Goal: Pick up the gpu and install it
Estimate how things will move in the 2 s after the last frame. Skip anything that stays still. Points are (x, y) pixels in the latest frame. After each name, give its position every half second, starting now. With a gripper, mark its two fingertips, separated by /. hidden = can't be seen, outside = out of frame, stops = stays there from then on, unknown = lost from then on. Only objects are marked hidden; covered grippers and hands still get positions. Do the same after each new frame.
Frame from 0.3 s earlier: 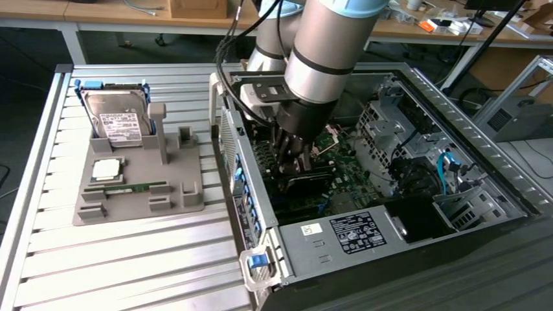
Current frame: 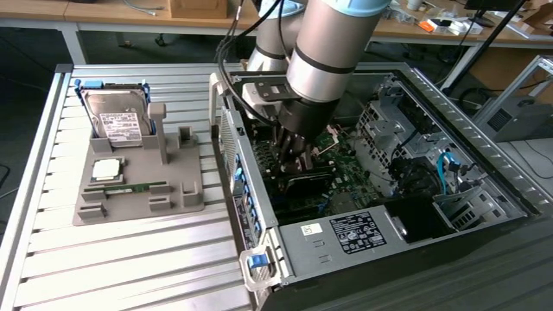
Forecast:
gripper: (280, 174)/(280, 174) (290, 172)/(290, 173) (301, 171)/(301, 171) (316, 168)/(317, 169) (327, 167)/(327, 167)

